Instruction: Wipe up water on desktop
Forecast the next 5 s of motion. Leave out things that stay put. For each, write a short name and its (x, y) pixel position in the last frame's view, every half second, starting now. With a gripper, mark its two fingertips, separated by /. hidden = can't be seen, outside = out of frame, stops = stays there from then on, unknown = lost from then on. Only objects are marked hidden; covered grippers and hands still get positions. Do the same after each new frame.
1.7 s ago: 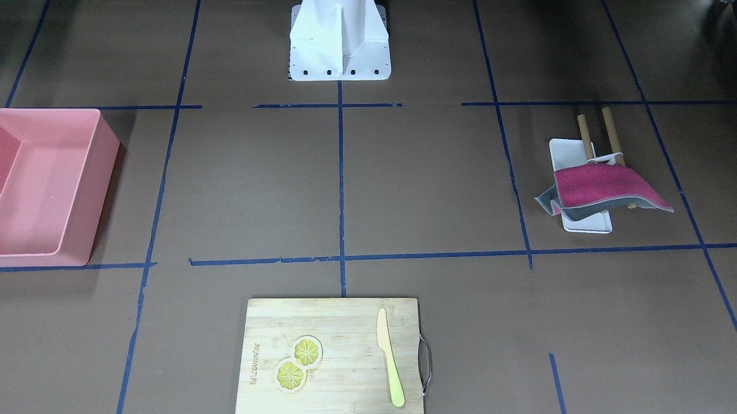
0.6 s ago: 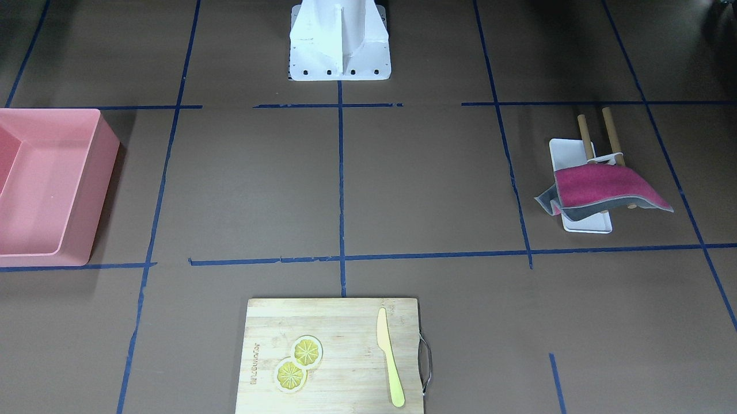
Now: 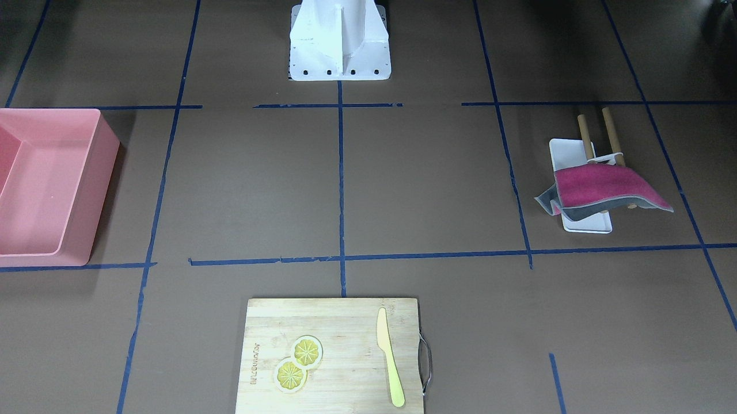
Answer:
robot's left gripper: outside outside outside (726, 187)/(703, 186) (709, 187)/(690, 191) (694, 186)/(678, 192) (690, 191)/(680, 200) (667, 196)/(660, 206) (655, 191)/(648, 203) (650, 194)/(646, 203) (640, 195)/(639, 196)

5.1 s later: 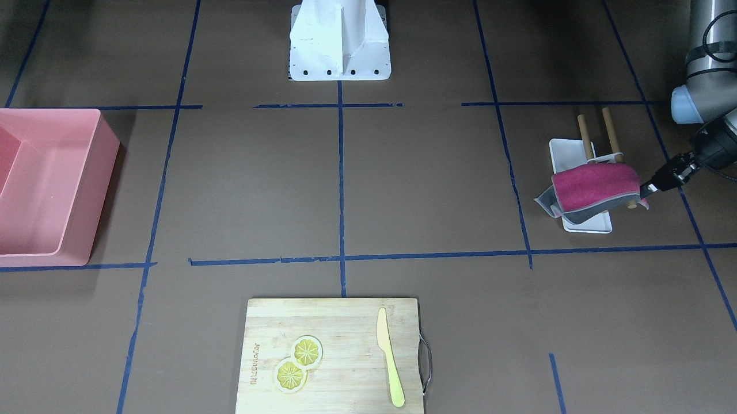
pink and grey cloth: (593, 191) (612, 197) (630, 203) (601, 211) (569, 219) (505, 228) (441, 237) (399, 218) (362, 191) (332, 162) (319, 128)
robot's left gripper: (638, 194)/(638, 195) (654, 191)/(654, 192) (698, 183)/(698, 184) (696, 169)/(697, 169) (618, 188)/(618, 189) (531, 206)/(531, 207) (472, 210)/(472, 211) (406, 198)/(406, 199) (372, 177)/(372, 178) (350, 118)/(350, 118) (332, 91)/(332, 91)
robot's right gripper: outside outside outside outside outside (100, 151)/(48, 181) (254, 123)/(207, 156) (335, 101)/(288, 128) (346, 101)/(297, 123) stops

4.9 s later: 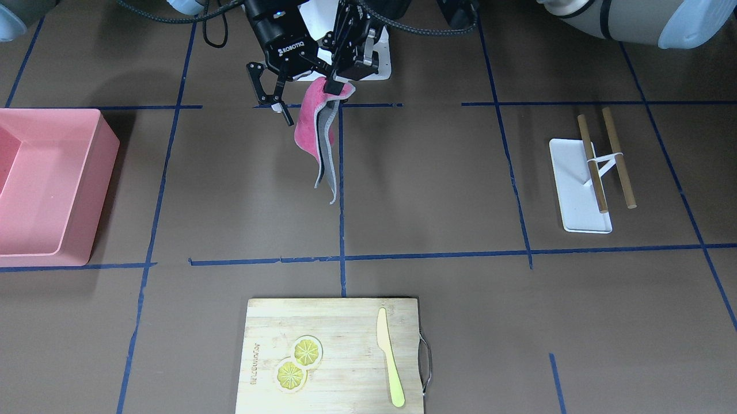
pink and grey cloth: (319, 129) (319, 122) (319, 116) (321, 124) (314, 126) (307, 129) (301, 133) (270, 132) (236, 130) (230, 133) (228, 137)
robot's left gripper: (333, 91)/(333, 92) (330, 87)/(330, 88) (329, 77)/(329, 77) (334, 80)/(334, 81) (338, 72)/(339, 78) (346, 44)/(351, 82) (371, 69)/(375, 107) (453, 111)/(447, 145) (530, 91)/(508, 112) (579, 90)/(539, 106) (622, 99)/(573, 113)
robot's right gripper: (343, 105)/(294, 127) (345, 105)/(298, 126) (336, 116)/(312, 126) (326, 120)/(325, 120) (327, 119)/(326, 120) (327, 119)/(326, 120) (322, 125)/(320, 125) (293, 126)/(291, 126) (235, 118)/(233, 118) (215, 116)/(213, 116) (238, 124)/(237, 124)

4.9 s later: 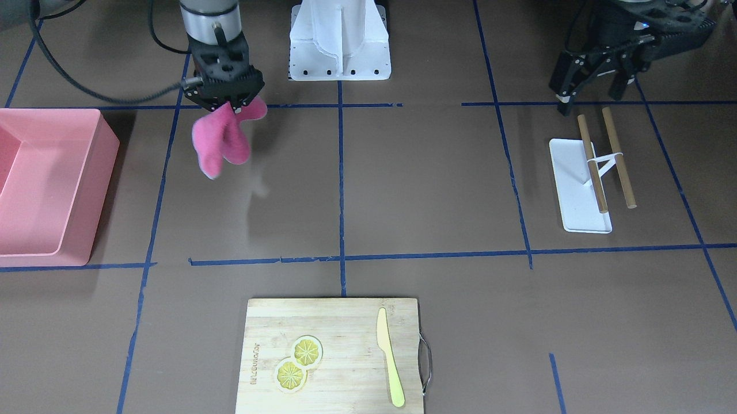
pink and grey cloth: (225, 136) (246, 144) (267, 153) (260, 165) (244, 179) (228, 192) (235, 179) (255, 153) (268, 133) (234, 157) (201, 181)
robot's left gripper: (614, 99)/(566, 113) (670, 96)/(614, 109) (733, 87)/(670, 95) outside/(674, 94) (734, 86)/(672, 93) (735, 88)/(672, 95) outside/(674, 97) stops
robot's right gripper: (233, 123)/(232, 124) (262, 124)/(261, 125) (263, 135)/(262, 135) (226, 182)/(225, 182) (182, 214)/(180, 214) (196, 203)/(194, 203) (238, 161)/(237, 161) (267, 114)/(266, 113) (259, 123)/(258, 122) (231, 151)/(230, 151) (197, 181)/(196, 181)

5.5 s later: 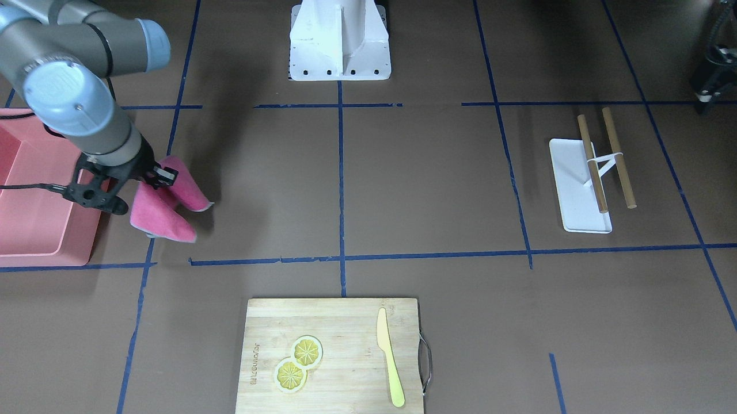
pink and grey cloth: (168, 204) (117, 190) (67, 177) (16, 163) (41, 197) (48, 206) stops
robot's left gripper: outside/(702, 111) outside outside outside outside outside outside outside outside outside outside
robot's right gripper: (158, 186)/(157, 185) (83, 148)/(82, 148) outside outside outside outside outside outside outside stops

